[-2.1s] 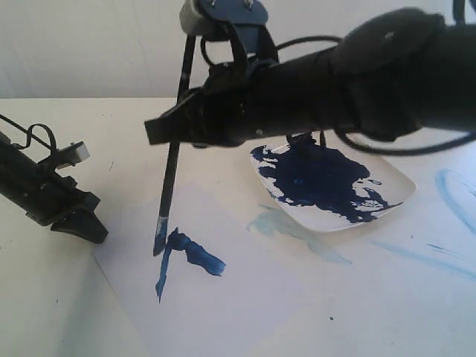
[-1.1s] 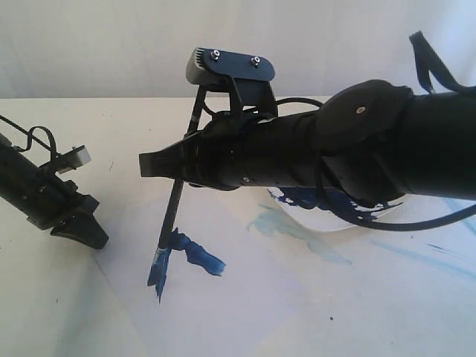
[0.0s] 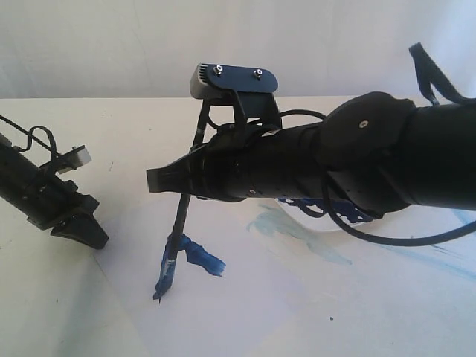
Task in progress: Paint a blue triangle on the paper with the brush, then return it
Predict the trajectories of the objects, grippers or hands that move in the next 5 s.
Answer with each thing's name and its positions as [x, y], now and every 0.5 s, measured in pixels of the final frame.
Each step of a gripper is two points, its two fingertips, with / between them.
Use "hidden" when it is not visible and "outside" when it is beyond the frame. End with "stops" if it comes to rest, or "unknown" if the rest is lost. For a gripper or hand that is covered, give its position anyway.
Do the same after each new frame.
black paintbrush: [185, 196] [191, 193] [209, 189] [237, 181] [242, 181] [293, 85] [355, 21] [384, 30] [344, 71] [304, 112] [268, 151]
robot's right gripper: [180, 172]/[190, 170] [182, 169]/[192, 167] [205, 165]/[214, 164] [236, 157]/[245, 156] [238, 157]/[247, 155] [274, 50]/[285, 49] outside outside outside [349, 96]/[357, 99] [253, 149]/[261, 150]

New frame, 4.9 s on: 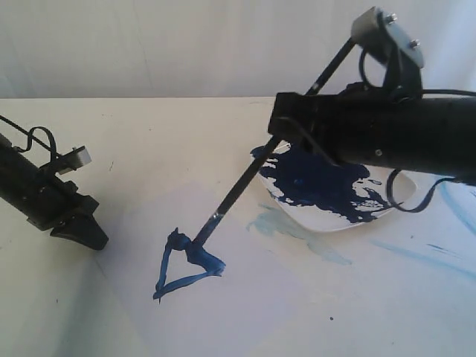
black paintbrush: [272, 145] [249, 177] [253, 170] [277, 136] [312, 100] [395, 53] [385, 77] [390, 116] [390, 147] [387, 156] [392, 166]
robot's right gripper: [269, 128]/[276, 131] [248, 158]/[256, 159] [246, 166]/[254, 167] [261, 155]/[270, 156] [337, 58]/[347, 60] outside [430, 26]/[436, 33] [435, 96]/[439, 103] [429, 126]/[432, 133] [416, 143]/[418, 150] [422, 149]/[423, 156]

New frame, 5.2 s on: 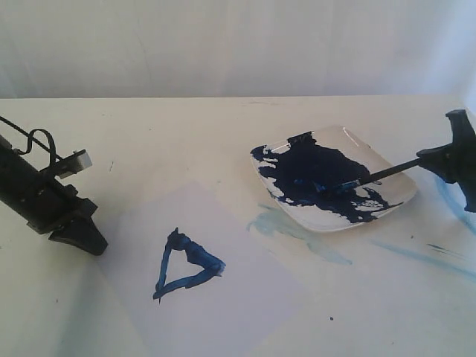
robot's left gripper: [133, 212]/[135, 212] [133, 212]/[135, 212] [133, 212]/[135, 212] [128, 206]/[129, 207] [118, 144]/[120, 144] [89, 76]/[91, 76] [83, 74]/[85, 74] outside outside stops
robot's right gripper: [419, 157]/[421, 163] [418, 162]/[420, 168] [416, 156]/[420, 173] [430, 133]/[437, 157] [460, 109]/[466, 121] outside stops

